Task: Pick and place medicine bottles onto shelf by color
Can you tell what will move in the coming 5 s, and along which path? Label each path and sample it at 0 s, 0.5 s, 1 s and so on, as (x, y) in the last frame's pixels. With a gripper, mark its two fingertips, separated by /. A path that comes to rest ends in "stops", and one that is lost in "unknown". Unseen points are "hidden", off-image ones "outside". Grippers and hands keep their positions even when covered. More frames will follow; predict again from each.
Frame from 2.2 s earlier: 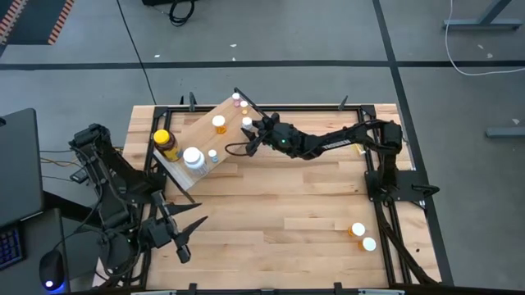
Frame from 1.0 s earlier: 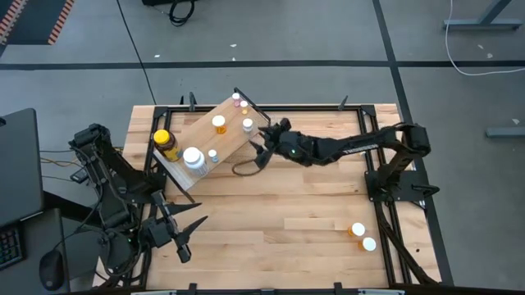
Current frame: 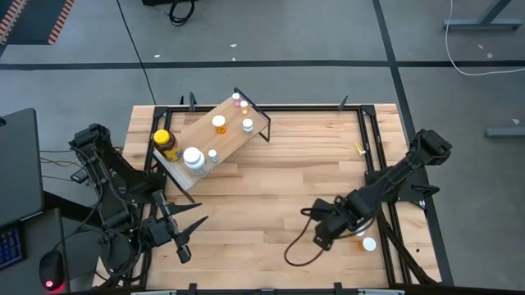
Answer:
orange pill bottle with white cap: (356, 230) (356, 230) (356, 230) (356, 230) (356, 230) (356, 230) (354, 231) (340, 230) (312, 226) (278, 208) (251, 181)
robot's left gripper: (202, 204)/(208, 216) (202, 204)/(208, 216) (203, 205)/(208, 217) (203, 205)/(208, 217) (203, 205)/(208, 217) (203, 205)/(208, 217) (203, 205)/(208, 217) (203, 205)/(208, 217) (203, 205)/(208, 217) (203, 205)/(208, 217) (195, 214)/(200, 227)
robot's right gripper: (319, 234)/(326, 221) (346, 237)/(355, 224) (352, 237)/(363, 225) (354, 234)/(365, 222) (355, 235)/(366, 223) (355, 235)/(366, 224) (354, 235)/(363, 226) (349, 235)/(357, 226) (314, 229)/(321, 219) (282, 210)/(286, 197) (252, 179)/(256, 167)

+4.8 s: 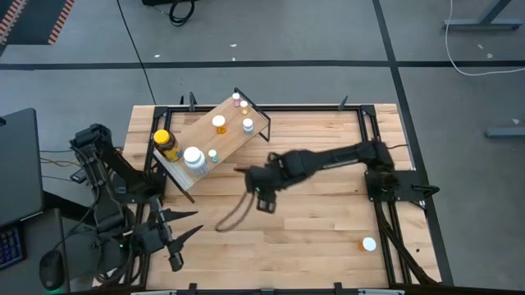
orange pill bottle with white cap: (255, 189) (244, 169) (243, 156) (235, 139) (231, 138) (228, 139) (229, 140) (234, 146) (249, 168) (253, 188) (254, 197)
robot's left gripper: (198, 212)/(203, 225) (195, 214)/(200, 227) (198, 210)/(202, 224) (204, 200)/(210, 212) (210, 185)/(217, 196) (212, 180)/(220, 191) (212, 180)/(220, 191) (212, 180)/(220, 191) (212, 180)/(220, 191) (208, 190)/(215, 202) (207, 192)/(214, 204)
robot's right gripper: (262, 193)/(265, 180) (250, 172)/(253, 160) (248, 160)/(249, 147) (240, 142)/(242, 129) (236, 142)/(236, 129) (233, 144)/(234, 131) (232, 146)/(232, 133) (239, 149)/(238, 136) (255, 176)/(253, 163) (262, 202)/(261, 190) (258, 207)/(257, 193)

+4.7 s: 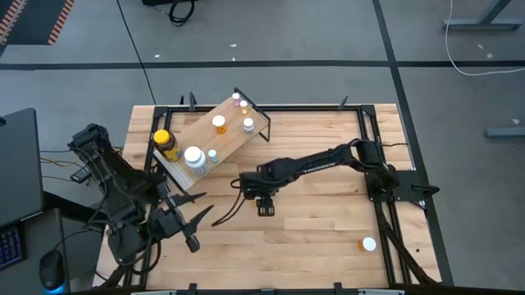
robot's left gripper: (207, 192)/(214, 204) (207, 192)/(214, 204) (225, 198)/(229, 211) (243, 185)/(246, 196) (255, 177)/(260, 193) (256, 177)/(263, 194) (250, 184)/(257, 201) stops
robot's right gripper: (260, 204)/(260, 192) (258, 208)/(257, 192) (282, 195)/(284, 177) (302, 204)/(307, 188) (303, 215)/(304, 198) (305, 200)/(308, 184) stops

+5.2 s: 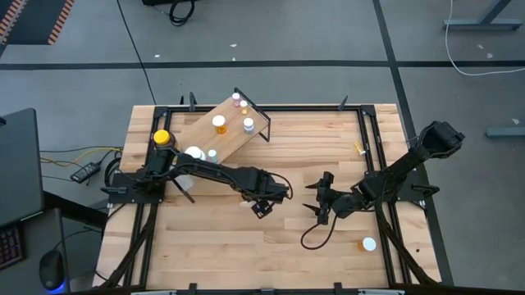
orange pill bottle with white cap: (249, 199) (249, 197) (247, 196) (246, 195) (246, 195) (247, 196) (247, 195) (246, 195) (256, 192) (272, 185) (282, 178)
robot's left gripper: (247, 187)/(257, 202) (246, 193)/(250, 210) (249, 191)/(261, 204) (247, 190)/(239, 205) (253, 193)/(239, 200) (256, 200)/(241, 206) (256, 197)/(241, 203) (253, 197)/(242, 203) (256, 194)/(246, 199) (263, 189)/(259, 193) (257, 169)/(257, 178)
robot's right gripper: (303, 203)/(305, 187) (303, 203)/(305, 187) (302, 204)/(305, 188) (303, 204)/(305, 188) (303, 205)/(305, 188) (303, 205)/(305, 188) (303, 205)/(306, 188) (303, 205)/(306, 188) (303, 205)/(306, 188) (303, 204)/(306, 188) (302, 182)/(308, 167)

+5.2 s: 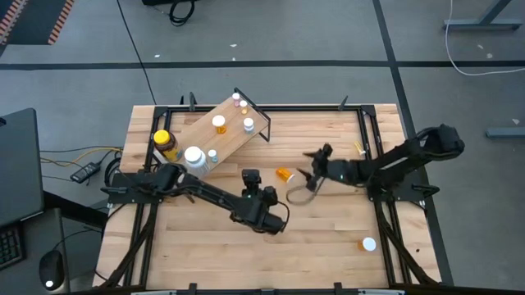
orange pill bottle with white cap: (285, 175) (279, 180) (273, 184) (268, 187) (264, 188) hidden hidden (250, 197) stops
robot's left gripper: (255, 171)/(256, 181) (252, 180)/(254, 188) (249, 178)/(252, 187) (248, 177)/(250, 186) (247, 173)/(252, 183) (246, 172)/(252, 182) (235, 182)/(246, 188) (238, 186)/(254, 191) (254, 187)/(258, 201) (255, 189)/(244, 199) (256, 197)/(241, 204)
robot's right gripper: (297, 168)/(303, 155) (289, 171)/(295, 159) (280, 184)/(284, 171) (276, 189)/(279, 175) (271, 202)/(272, 187) (266, 215)/(264, 199) (272, 221)/(270, 205) (277, 221)/(275, 206) (280, 224)/(279, 209) (283, 230)/(282, 215) (283, 233)/(283, 218)

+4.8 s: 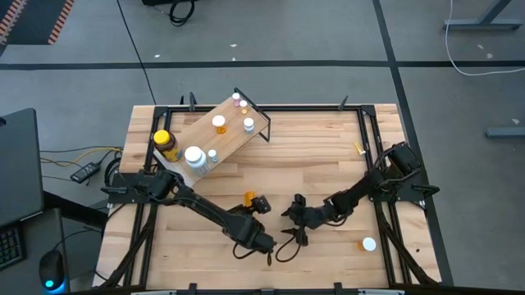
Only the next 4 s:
robot's left gripper: (254, 197)/(240, 204) (255, 197)/(239, 202) (254, 200)/(239, 205) (251, 200)/(241, 203) (253, 199)/(243, 202) (262, 196)/(255, 203) (262, 183)/(258, 192) (255, 151)/(258, 163) (243, 123)/(251, 132)

